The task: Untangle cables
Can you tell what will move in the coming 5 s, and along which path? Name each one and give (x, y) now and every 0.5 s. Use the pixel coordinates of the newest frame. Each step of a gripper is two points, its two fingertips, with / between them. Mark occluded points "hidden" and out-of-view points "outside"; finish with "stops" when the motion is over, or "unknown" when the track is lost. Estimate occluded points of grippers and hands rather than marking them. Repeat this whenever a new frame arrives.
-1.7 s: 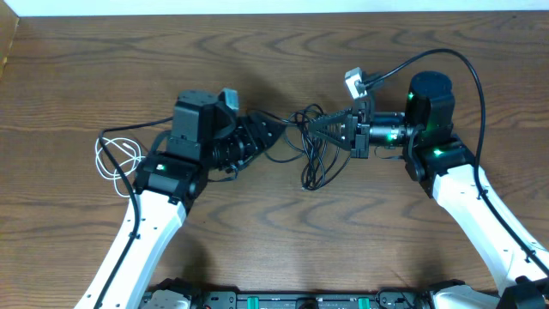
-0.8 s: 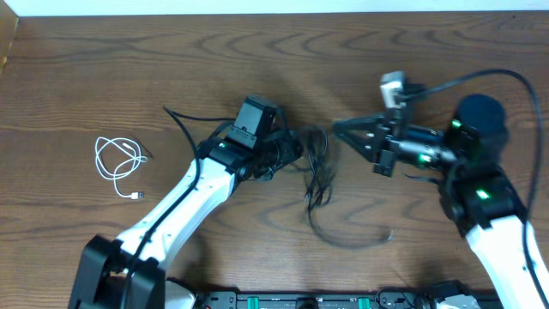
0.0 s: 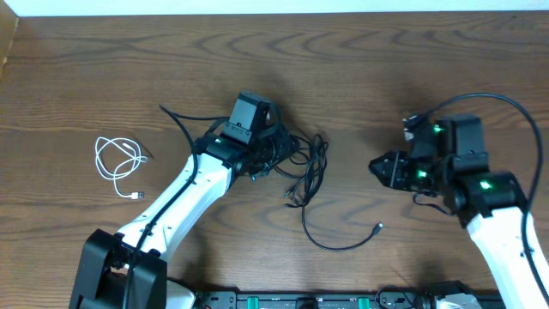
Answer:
tangled black cables: (312, 177) (310, 177) (305, 177) (304, 176) (304, 172) (291, 176) (313, 171) (343, 164) (382, 136) (374, 153) (416, 129)
robot's left gripper: (283, 155)/(298, 145) (270, 176)/(295, 165) (238, 195)/(264, 185) (282, 165)/(309, 162) (304, 180)/(306, 179) (295, 147)/(296, 147) (335, 123)/(336, 123) (333, 106)/(333, 107) (255, 75)/(256, 75) (239, 85)/(239, 85) (206, 120)/(207, 119)
robot's right gripper: (369, 166)/(377, 167) (353, 169)/(374, 176) (363, 171)/(390, 179) (363, 166)/(392, 175) (363, 166)/(392, 176) (346, 164)/(375, 171) (317, 162)/(346, 165) (349, 168)/(376, 177) (435, 159)/(463, 182) (413, 157)/(413, 157) (502, 125)/(503, 126)

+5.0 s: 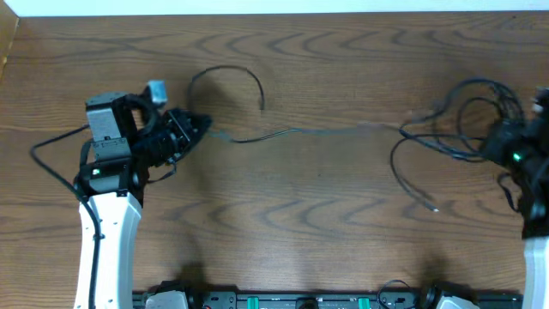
tangled black cables: (416, 129) (417, 145) (386, 164) (347, 183) (336, 184) (304, 174) (248, 163) (277, 157) (321, 153) (332, 160) (339, 142)
robot's left gripper: (206, 120)/(207, 119) (212, 138)/(227, 125) (265, 155)/(292, 151) (289, 139)/(312, 145) (319, 156)/(337, 164) (287, 153)/(288, 153) (244, 146)/(245, 146) (288, 119)/(289, 119) (336, 129)/(337, 129) (355, 126)/(356, 126) (336, 102)/(336, 102)
robot's right gripper: (502, 125)/(503, 126) (483, 124)/(483, 124) (433, 143)/(433, 143) (372, 158)/(372, 158) (353, 159)/(353, 159) (354, 169)/(354, 169) (415, 175)/(417, 176) (372, 162)/(386, 167) (362, 154)/(375, 162) (349, 163)/(358, 170) (375, 173)/(382, 179)

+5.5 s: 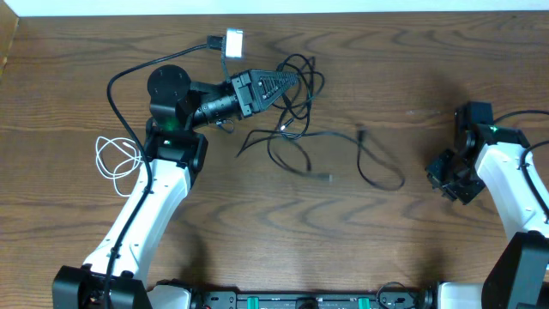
tangled black cables: (309, 126) (307, 142) (305, 142) (317, 146) (329, 150) (349, 149) (377, 168) (377, 168) (377, 168) (373, 160) (354, 129)
robot's left gripper: (295, 77)/(295, 77) (307, 93)/(308, 92) (308, 87)/(309, 86) (337, 98)/(338, 98) (355, 110)/(356, 110) (335, 106)/(336, 107) (301, 84)/(302, 84) (289, 118)/(290, 117) (260, 145)/(269, 136) (252, 144)/(264, 133) (264, 134)/(277, 124)
robot's right gripper: (438, 186)/(443, 192) (391, 163)/(402, 172) (365, 149)/(379, 154) (350, 138)/(366, 145) (347, 134)/(361, 141) (373, 153)/(388, 161) (409, 163)/(419, 170) (386, 160)/(405, 165) (396, 150)/(411, 161) (406, 138)/(406, 138) (380, 87)/(380, 87)

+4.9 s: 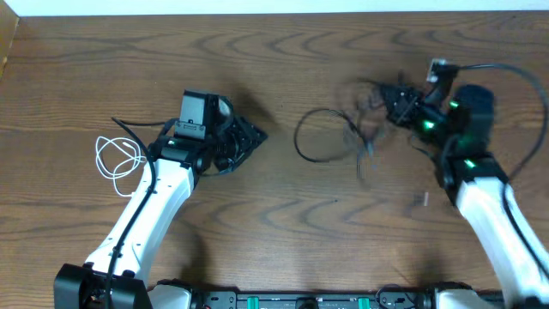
tangled black cables: (354, 129) (355, 128) (358, 126) (378, 136) (402, 157) (401, 158) (401, 159) (385, 158) (355, 152) (376, 161) (366, 144)
robot's left gripper: (254, 146)/(268, 134) (288, 120)/(300, 116) (317, 133)/(333, 130) (310, 132)/(331, 127) (313, 132)/(335, 133) (345, 135)/(360, 156) (376, 150)/(385, 159) (352, 132)/(354, 133) (307, 114)/(309, 114) (359, 137)/(360, 137) (345, 93)/(346, 94)
robot's right gripper: (381, 87)/(381, 87) (381, 112)/(381, 112) (381, 117)/(381, 117) (417, 100)/(417, 100) (419, 102)/(419, 102) (416, 103)/(416, 103) (414, 111)/(414, 111) (415, 135)/(415, 135) (422, 128)/(422, 128) (381, 123)/(381, 123) (418, 147)/(418, 147)

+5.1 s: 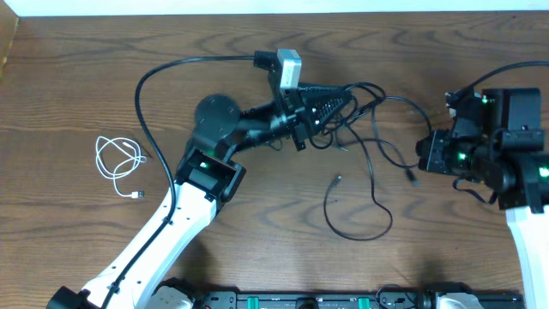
tangled black cables: (365, 141) (350, 128) (340, 121) (350, 136) (382, 170) (376, 169) (344, 150) (341, 152) stops
robot's left gripper: (350, 91)/(351, 93) (307, 83)/(308, 85) (262, 76)/(262, 77) (232, 65)/(232, 65) (262, 80)/(263, 80) (309, 108)/(323, 103) (320, 129)/(335, 110) (332, 143)/(340, 126) (328, 132)/(332, 123) (340, 145)/(346, 131) (338, 141)/(342, 128)
robot's right gripper: (419, 147)/(419, 147) (446, 155)/(446, 155) (464, 158)/(464, 158) (516, 184)/(516, 184) (483, 156)/(483, 156) (383, 105)/(383, 105) (352, 88)/(352, 88) (335, 95)/(335, 95) (336, 100)/(336, 100) stops

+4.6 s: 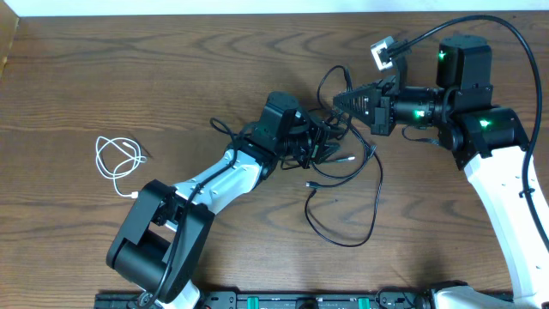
tangled black cables: (341, 154) (341, 154) (341, 153) (334, 131) (334, 118) (335, 133) (333, 165) (333, 176) (335, 185) (352, 178) (386, 158)
robot's left gripper: (340, 144)/(345, 131) (338, 139)/(341, 129) (336, 132)/(337, 131) (311, 98)/(311, 97) (313, 94)/(314, 93) (313, 94)/(314, 96) (314, 115)/(314, 115) (321, 133)/(321, 134) (321, 137)/(321, 138) (321, 138)/(321, 138) (309, 128)/(309, 129)
robot's right gripper: (336, 102)/(336, 102) (336, 103)/(336, 103) (341, 108)/(341, 108) (382, 138)/(401, 140) (412, 147)/(453, 174) (397, 139)/(437, 163) (360, 127)/(387, 127) (391, 113)/(423, 116) (338, 116)/(362, 112) (381, 123)/(381, 123) (516, 138)/(516, 138)

